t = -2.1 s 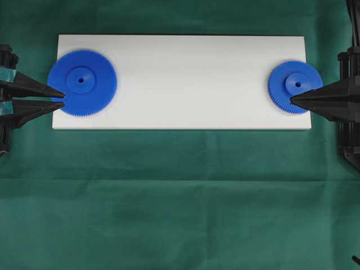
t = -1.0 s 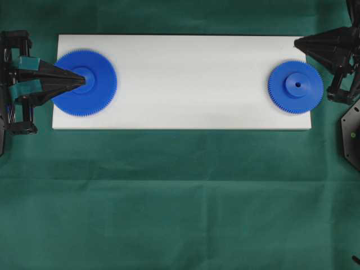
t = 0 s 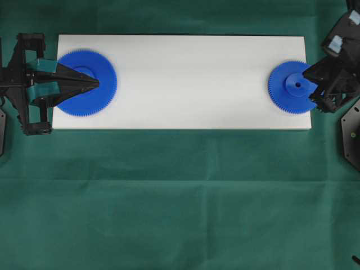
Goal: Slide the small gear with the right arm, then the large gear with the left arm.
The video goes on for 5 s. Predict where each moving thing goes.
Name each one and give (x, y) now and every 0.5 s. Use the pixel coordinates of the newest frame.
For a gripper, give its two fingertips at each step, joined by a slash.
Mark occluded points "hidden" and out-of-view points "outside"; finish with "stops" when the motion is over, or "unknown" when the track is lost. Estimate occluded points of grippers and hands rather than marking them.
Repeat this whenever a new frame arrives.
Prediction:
small blue gear: (295, 87) (295, 87) (293, 86) (281, 84) (235, 79) (191, 82) (146, 85) (145, 86) (156, 85) (167, 84) (240, 79)
robot's right gripper: (301, 80)/(313, 68) (294, 87)/(305, 75) (293, 90)/(304, 78) (288, 90)/(298, 78) (236, 87)/(245, 74) (162, 90)/(169, 74) (137, 92)/(142, 76) (137, 93)/(142, 76) (136, 93)/(142, 76) (170, 91)/(176, 75) (247, 84)/(256, 71)

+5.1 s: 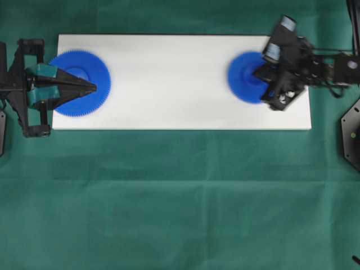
large blue gear: (76, 83) (76, 83) (76, 83) (76, 83) (76, 83) (76, 83) (76, 83) (76, 83) (81, 82) (90, 81) (111, 79)
small blue gear: (255, 78) (283, 82) (290, 84) stops
robot's left gripper: (94, 85)/(94, 85) (93, 82)/(93, 82) (93, 83)/(93, 83) (93, 82)/(93, 82) (91, 73)/(91, 73) (78, 68)/(78, 68) (84, 77)/(84, 77) (81, 75)/(81, 75) (78, 75)/(78, 75) (81, 75)/(81, 75) (104, 78)/(104, 78)
robot's right gripper: (260, 86)/(270, 73) (287, 90)/(298, 78) (289, 88)/(300, 77) (295, 75)/(306, 62) (300, 75)/(311, 62) (299, 77)/(309, 64) (297, 77)/(308, 64) (294, 79)/(304, 65) stops

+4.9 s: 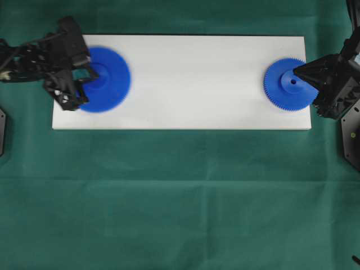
large blue gear: (97, 79) (168, 79) (231, 80) (235, 81) (236, 82) (203, 79) (147, 78) (103, 81) (88, 82) stops
robot's left gripper: (94, 76)/(94, 76) (167, 77)/(167, 77) (232, 80)/(232, 80) (240, 81)/(240, 81) (241, 81)/(241, 81) (220, 83)/(220, 83) (142, 74)/(142, 74) (92, 78)/(92, 78) (86, 77)/(86, 77) (90, 66)/(90, 66) (91, 65)/(91, 65)

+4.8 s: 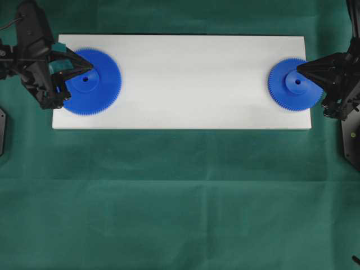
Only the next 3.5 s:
robot's left gripper: (93, 63)/(93, 63) (89, 70)/(89, 70) (74, 105)/(74, 105) (45, 107)/(45, 107) (43, 112)/(43, 112) (42, 118)/(42, 118) (40, 119)/(40, 119) (39, 120)/(39, 120)
robot's right gripper: (298, 78)/(307, 63) (297, 78)/(305, 63) (291, 105)/(294, 86) (297, 118)/(298, 98) (298, 123)/(299, 103) (302, 124)/(302, 103) (306, 125)/(306, 105) (306, 124)/(306, 105)

